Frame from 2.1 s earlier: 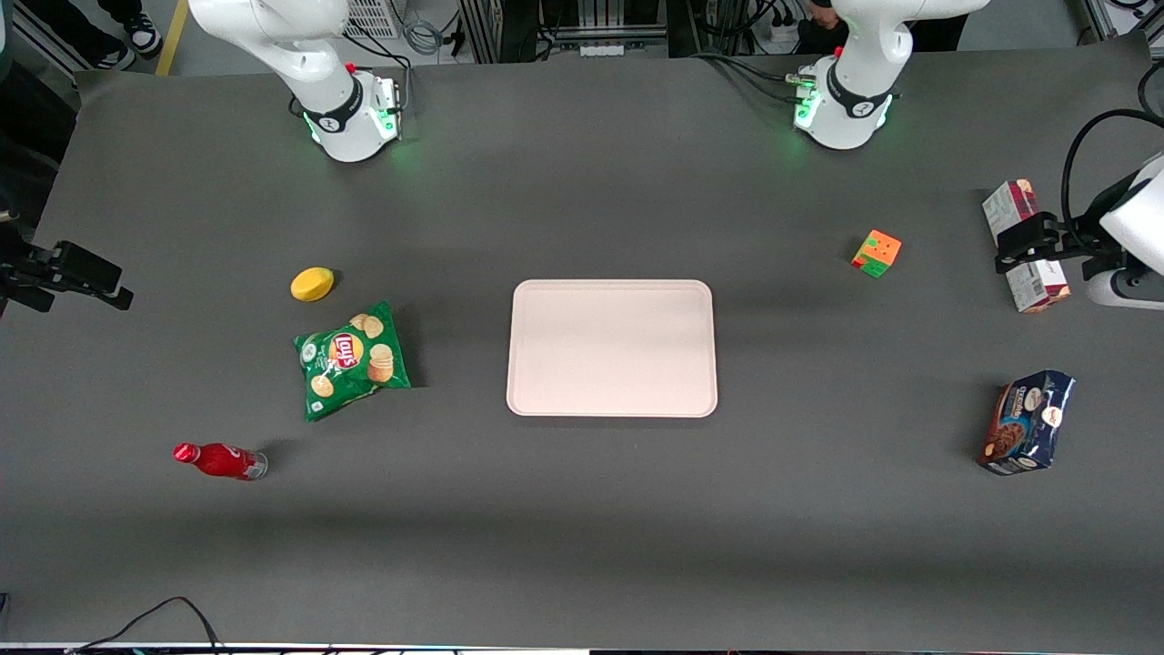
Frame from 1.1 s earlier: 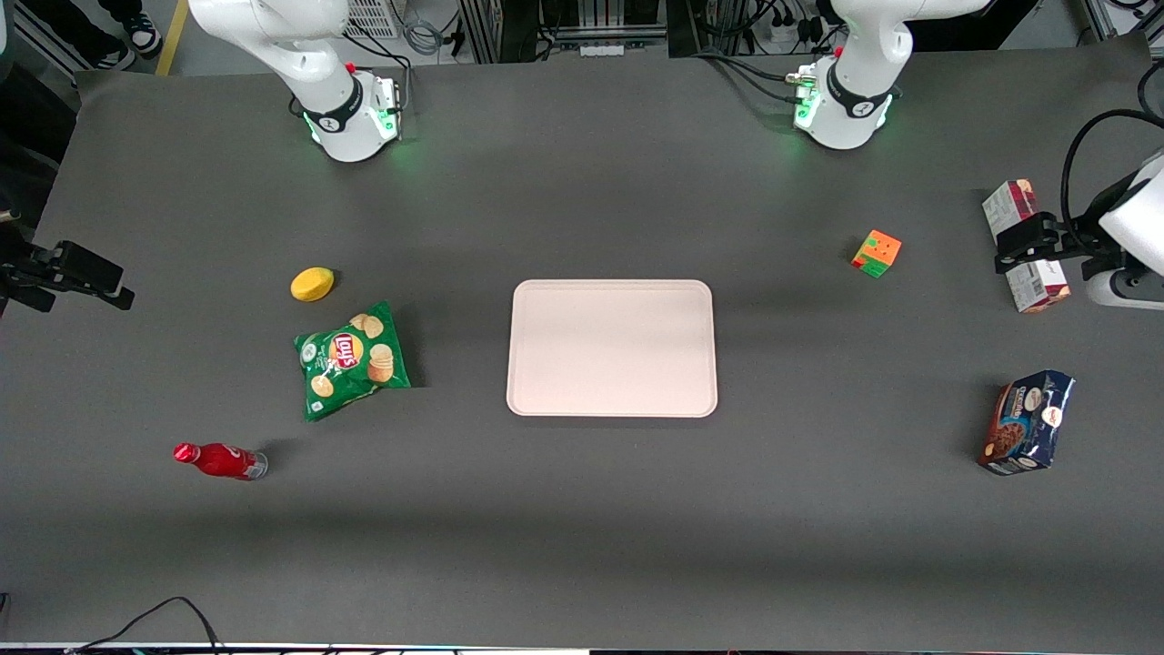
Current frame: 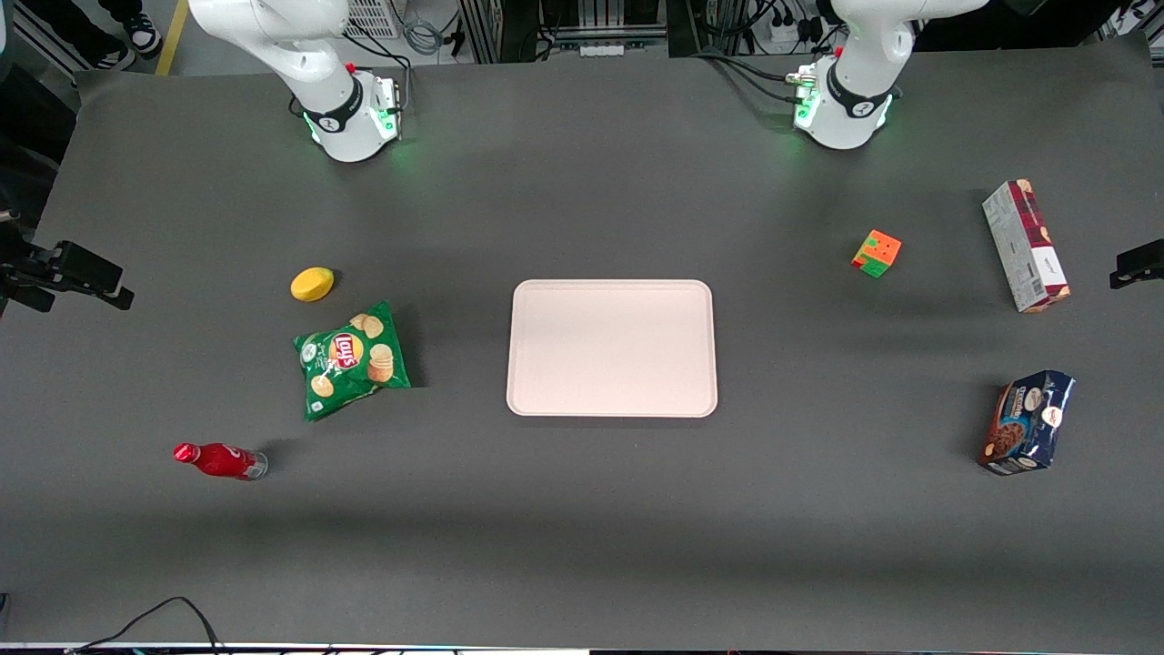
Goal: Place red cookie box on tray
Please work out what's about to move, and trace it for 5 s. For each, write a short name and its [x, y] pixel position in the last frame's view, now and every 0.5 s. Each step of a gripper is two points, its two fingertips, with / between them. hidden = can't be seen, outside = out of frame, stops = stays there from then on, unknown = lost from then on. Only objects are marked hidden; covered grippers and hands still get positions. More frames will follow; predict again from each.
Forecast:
red and white cookie box: [1026, 246] [1026, 246] [1026, 246] [1026, 246] [1026, 246] [1026, 246] [1037, 249] [1048, 253] [1071, 255] [1157, 249] [1160, 266]
gripper: [1114, 281]/outside [1096, 278]/[1162, 284] [1070, 249]/[1128, 255] [1043, 232]/[1096, 235] [1026, 234]/[1078, 237] [1018, 234]/[1068, 234] [1013, 231]/[1057, 230] [1022, 233]/[1036, 233] [1067, 245]/[1079, 245] outside outside

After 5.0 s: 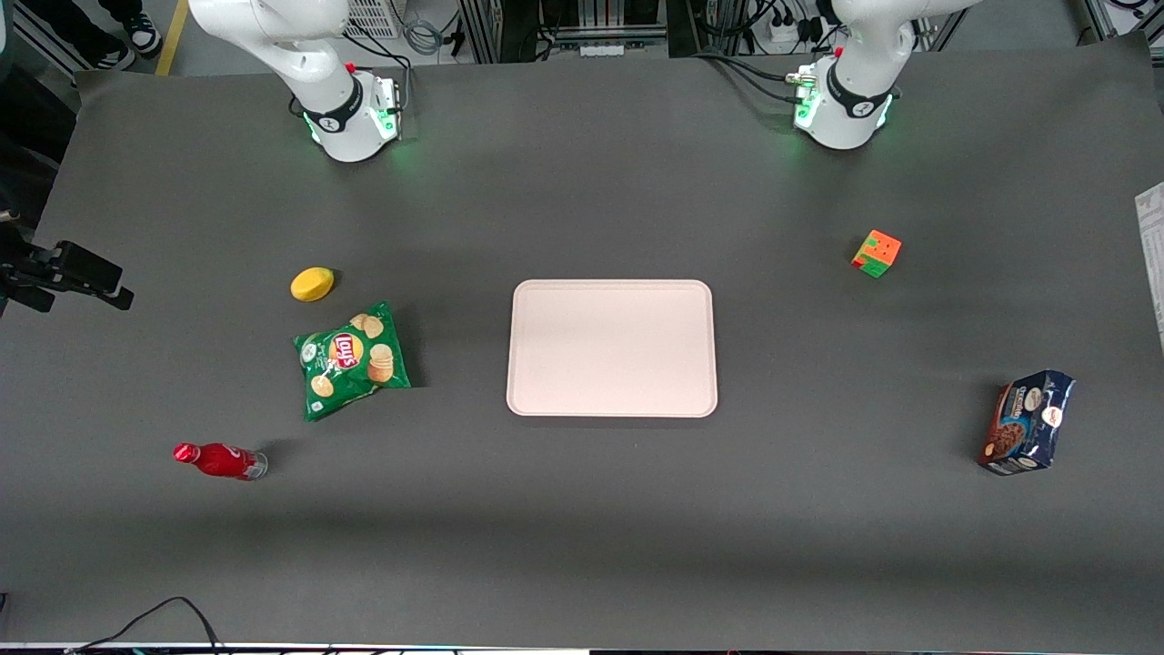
red and white cookie box: [1160, 266] [1046, 283] [848, 280] [727, 285] [681, 316] [670, 342] stops
gripper: outside [1039, 267]/[1056, 267] [834, 265]/[850, 263] [706, 268]/[720, 265] [667, 294]/[680, 292] [658, 328]/[669, 328] [665, 339]/[677, 338] [667, 336]/[678, 336] [666, 332]/[680, 331] [653, 333]/[698, 328] [656, 335]/[705, 329]

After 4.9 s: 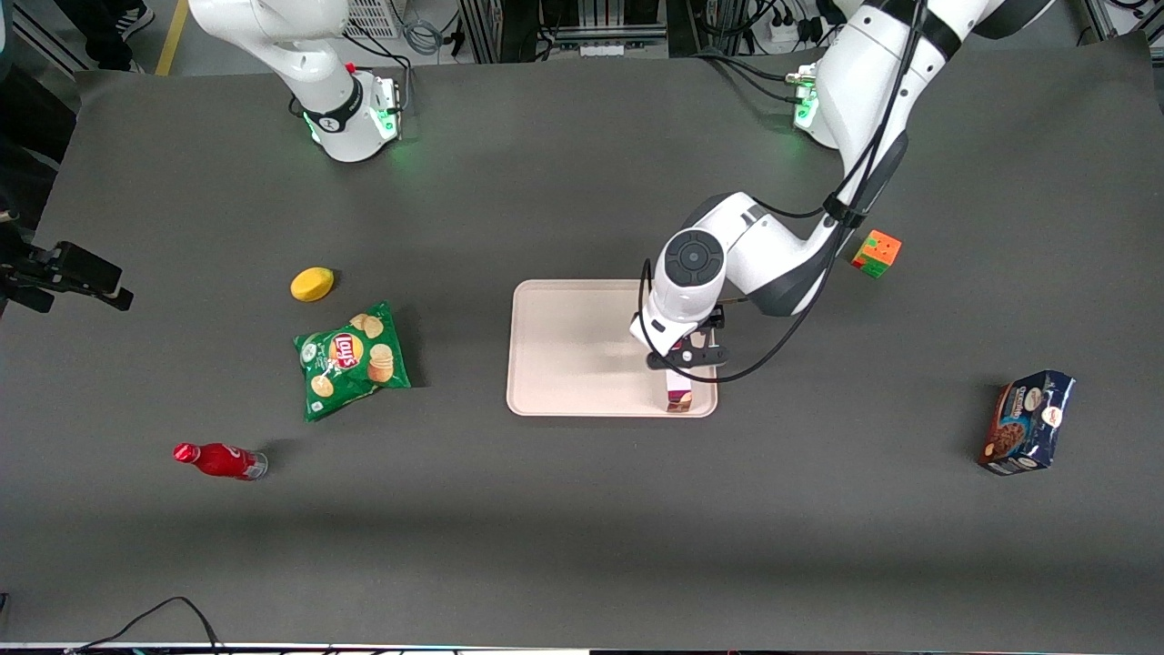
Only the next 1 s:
gripper: [652, 334]/[700, 330] [685, 310]/[745, 309] [851, 260]/[928, 270]

